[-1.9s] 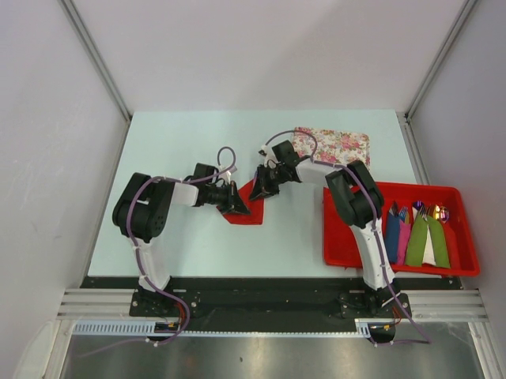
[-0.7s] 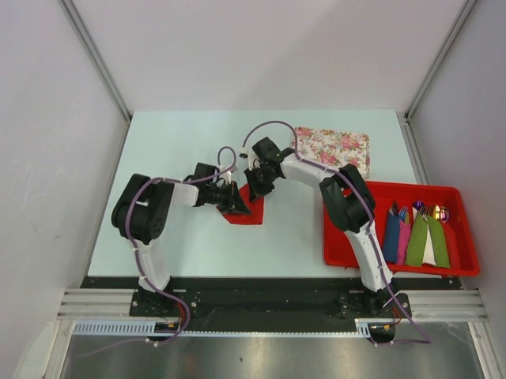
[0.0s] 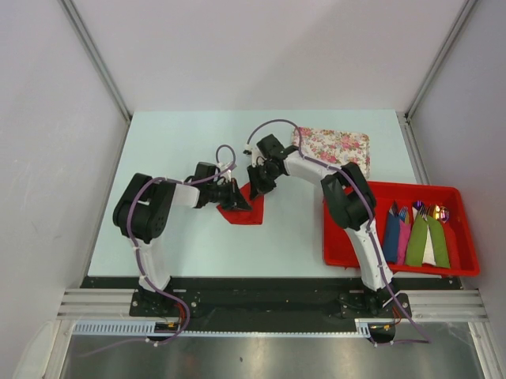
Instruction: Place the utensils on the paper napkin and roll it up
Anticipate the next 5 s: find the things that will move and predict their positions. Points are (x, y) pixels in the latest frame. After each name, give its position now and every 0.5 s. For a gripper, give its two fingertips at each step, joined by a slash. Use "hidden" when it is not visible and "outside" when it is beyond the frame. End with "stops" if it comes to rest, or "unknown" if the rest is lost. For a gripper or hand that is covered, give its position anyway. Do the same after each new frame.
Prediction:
robot's left gripper: (252, 209)/(252, 209) (252, 209)/(252, 209) (252, 209)/(252, 209) (252, 209)/(252, 209) (252, 209)/(252, 209) (247, 209)/(251, 207) (209, 209)/(220, 204) (234, 206)/(242, 202) (236, 212)/(242, 207) (244, 213)/(249, 207) (234, 208)/(236, 207)
robot's right gripper: (252, 199)/(252, 199) (251, 175)/(251, 175) (251, 186)/(251, 186) (250, 186)/(251, 185) (252, 195)/(252, 195) (250, 201)/(250, 201) stops

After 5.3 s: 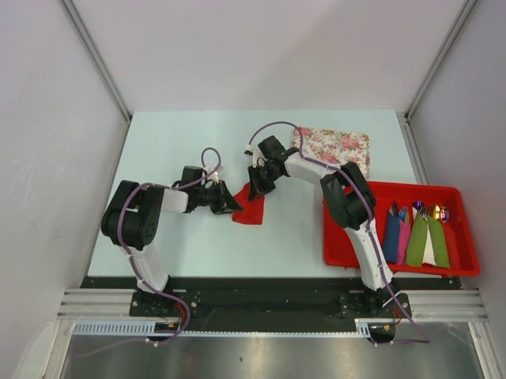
red paper napkin: (249, 203) (253, 204) (254, 203) (254, 202) (254, 202) (255, 202) (255, 202) (255, 202) (257, 202) stops
robot's left gripper: (243, 210)/(244, 209) (253, 210)/(253, 210) (253, 211)/(253, 211) (253, 211)/(253, 211) (254, 211)/(254, 211) (259, 211)/(260, 211) (258, 209)/(262, 209) (256, 206)/(257, 206) (263, 208)/(263, 208) (264, 211)/(264, 211) (265, 212)/(265, 212)
robot's right gripper: (250, 201)/(250, 201) (250, 201)/(250, 201) (250, 199)/(250, 199) (254, 194)/(254, 194) (255, 199)/(255, 199) (255, 199)/(255, 199) (254, 199)/(254, 199) (254, 199)/(254, 199) (254, 199)/(254, 199) (257, 197)/(257, 197) (266, 192)/(266, 192)

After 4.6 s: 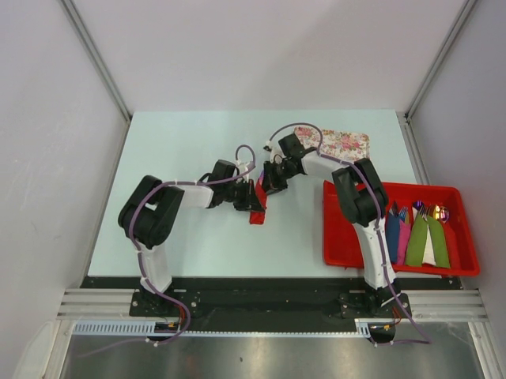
robot's left gripper: (264, 211)/(264, 211) (266, 212)/(266, 212) (268, 214)/(269, 214) (269, 214)/(275, 214) (268, 213)/(274, 213) (264, 210)/(268, 210) (263, 214)/(265, 213) (258, 223)/(260, 221) (257, 208)/(260, 205) (266, 218)/(269, 216) (264, 223)/(268, 220)
robot's right gripper: (260, 196)/(260, 196) (266, 192)/(266, 192) (266, 192)/(267, 192) (269, 186)/(273, 187) (261, 195)/(262, 195) (262, 201)/(262, 201) stops

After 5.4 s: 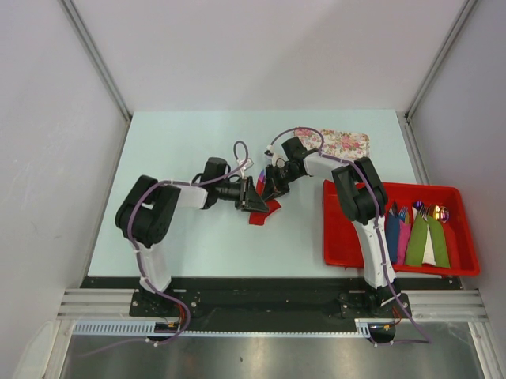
red paper napkin: (264, 203) (264, 203) (264, 204) (264, 204) (264, 204) (263, 204) (261, 203) (258, 200) (253, 193) (246, 195) (240, 201)
iridescent fork: hidden hidden (262, 196) (261, 196) (260, 196) (260, 196) (257, 194) (253, 190) (247, 183) (238, 188) (234, 196)
iridescent knife: (259, 196) (259, 196) (259, 196) (258, 196) (258, 196) (256, 196) (254, 195) (250, 190) (244, 183) (235, 186) (229, 193)
iridescent spoon: hidden hidden (261, 197) (261, 197) (259, 197) (259, 197) (256, 197) (253, 193) (247, 187) (238, 191) (234, 199)
robot's left gripper: (267, 210)/(269, 209) (265, 218)/(266, 217) (264, 218)/(265, 218) (264, 218)/(265, 217) (264, 218)/(265, 217) (259, 206)/(264, 203) (225, 167)/(238, 166) (210, 151)/(227, 154) (206, 154)/(222, 165) (216, 184)/(221, 206) (223, 186)/(226, 207)
robot's right gripper: (261, 201)/(261, 201) (260, 200)/(263, 200) (269, 190)/(273, 191) (264, 192)/(268, 193) (264, 194)/(264, 194) (262, 193)/(262, 193) (258, 192)/(258, 192) (255, 185)/(255, 185) (246, 177)/(246, 177) (239, 180)/(239, 180) (229, 191)/(229, 191)

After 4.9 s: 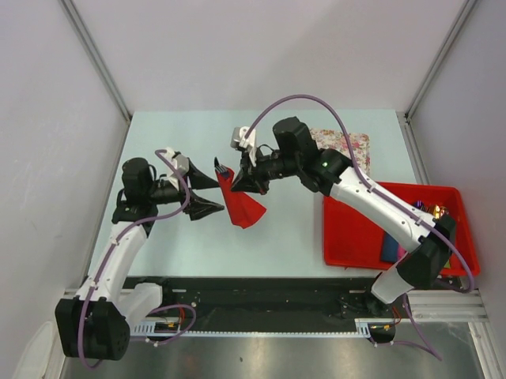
red paper napkin: (240, 200) (239, 204) (239, 206) (240, 208) (240, 205) (238, 197) (237, 197) (237, 196) (235, 187) (232, 159) (231, 156)
iridescent fork: (234, 195) (233, 200) (233, 201) (233, 203) (234, 199) (232, 192) (233, 192) (234, 194) (232, 183) (220, 150) (219, 148)
iridescent knife: (229, 192) (227, 197) (227, 200) (227, 202) (227, 198) (225, 191) (226, 191) (227, 192) (226, 182) (214, 153) (212, 151)
iridescent spoon: (234, 197) (233, 201) (233, 203) (234, 204) (234, 201) (232, 193) (233, 194) (234, 195) (232, 185) (220, 155) (219, 153)
robot's left gripper: (221, 185)/(224, 206) (230, 193)/(230, 212) (235, 195)/(234, 210) (235, 201)/(235, 202) (235, 195)/(235, 197) (234, 188)/(234, 189) (234, 187)/(234, 188) (240, 194)/(239, 195) (240, 181)/(240, 182) (222, 145)/(222, 145) (220, 142)/(221, 142)
robot's right gripper: (231, 188)/(231, 188) (228, 196)/(228, 196) (228, 197)/(228, 197) (229, 197)/(229, 197) (237, 202)/(241, 177) (262, 213)/(264, 199) (262, 206)/(262, 206) (253, 195)/(253, 195) (245, 194)/(247, 184) (266, 160)/(275, 154) (252, 170)/(256, 166)

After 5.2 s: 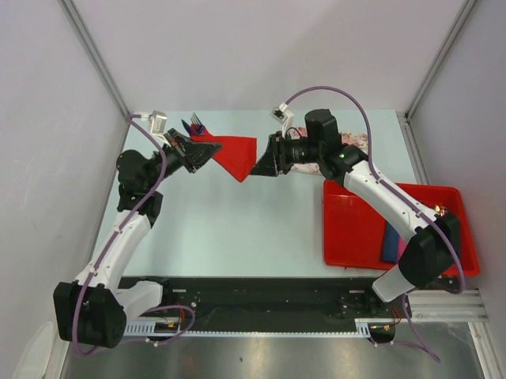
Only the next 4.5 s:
red paper napkin: (231, 155) (232, 158) (233, 162) (233, 166) (233, 164) (229, 163) (227, 166) (229, 168) (230, 164) (228, 159)
iridescent fork: (218, 147) (220, 150) (223, 154) (224, 158) (223, 155) (224, 154) (226, 156) (227, 159) (228, 157) (227, 152)
iridescent knife: (212, 150) (213, 153) (215, 157) (217, 160) (217, 158) (217, 157) (219, 159) (221, 161) (222, 157) (222, 152)
iridescent spoon: (219, 152) (221, 155) (223, 159) (225, 163) (224, 161) (224, 160) (227, 162) (228, 164) (228, 160) (227, 156)
robot's left gripper: (220, 143)/(221, 143) (220, 143)/(221, 144) (225, 151)/(225, 152) (226, 155)/(226, 156) (225, 152)/(225, 152) (226, 150)/(227, 151) (229, 153)/(229, 154) (232, 157)/(232, 157) (230, 153)/(232, 162) (229, 152)/(232, 163)
robot's right gripper: (251, 171)/(254, 169) (250, 169)/(250, 169) (256, 167)/(256, 167) (257, 175)/(260, 170) (257, 162)/(263, 149) (236, 180)/(243, 161) (232, 180)/(235, 168) (231, 182)/(231, 177) (231, 177)/(231, 177) (229, 171)/(229, 171)

